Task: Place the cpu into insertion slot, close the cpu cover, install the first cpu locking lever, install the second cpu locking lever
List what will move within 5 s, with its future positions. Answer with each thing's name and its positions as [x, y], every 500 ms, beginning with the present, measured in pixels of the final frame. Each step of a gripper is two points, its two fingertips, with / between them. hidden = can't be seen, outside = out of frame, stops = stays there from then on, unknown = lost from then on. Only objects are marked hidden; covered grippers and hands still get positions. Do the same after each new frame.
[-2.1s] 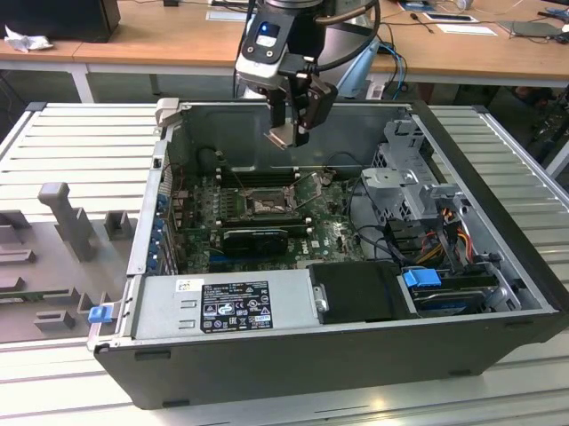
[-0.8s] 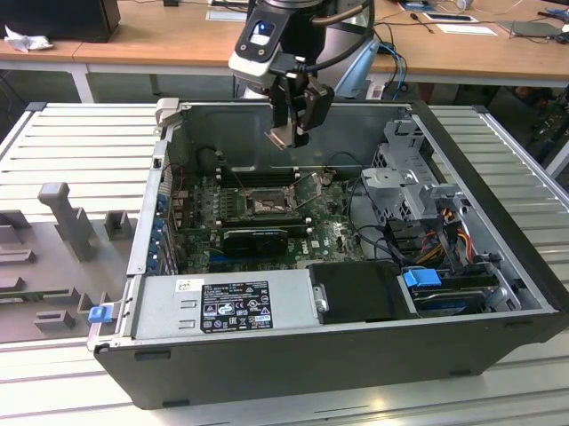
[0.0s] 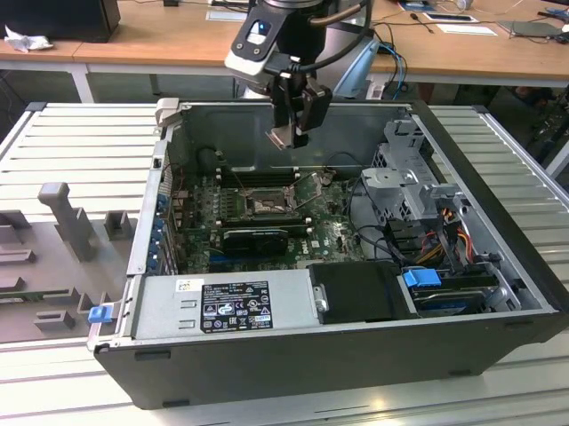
square silver CPU: [288, 136] [288, 136] [289, 137] [289, 137] [289, 138] [290, 139] [290, 145] [289, 151] [288, 157] [287, 163] [283, 168]
gripper: [298, 147]/[283, 130] [298, 147]/[284, 130] [298, 148]/[284, 130] [297, 148]/[285, 130] [297, 150]/[287, 131] [296, 151]/[288, 133] [295, 157]/[288, 138] [293, 164]/[289, 145] [292, 170]/[288, 151] [290, 174]/[286, 156] [285, 180]/[282, 161]

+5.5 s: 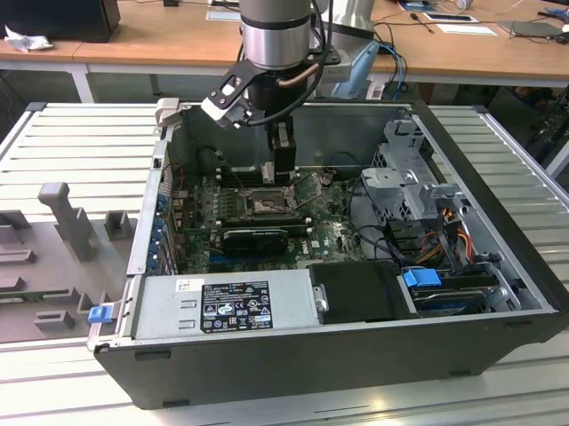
square silver CPU: [279, 172] [277, 176] [276, 181] [274, 187] [272, 193] [270, 196] [269, 198] stops
gripper: [281, 184]/[278, 165] [280, 188]/[277, 170] [277, 194]/[274, 176] [274, 201]/[271, 183] [271, 206]/[269, 188] [270, 207]/[268, 189] [270, 210]/[268, 193] stops

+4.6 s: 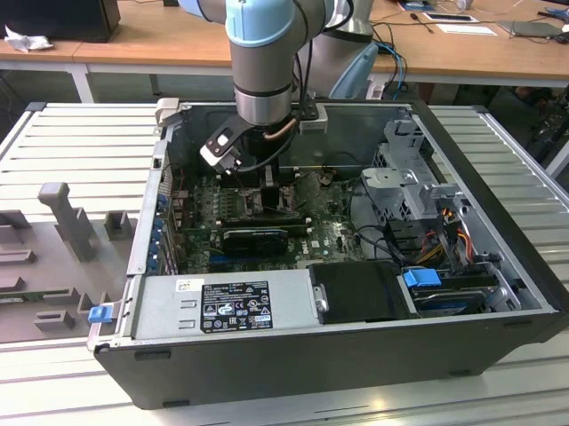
gripper: [270, 214]/[268, 193] [270, 213]/[268, 192] [270, 212]/[268, 192] [270, 212]/[269, 192] [270, 210]/[269, 189] [271, 206]/[269, 186] [271, 203]/[269, 191] [270, 199]/[270, 196] stops

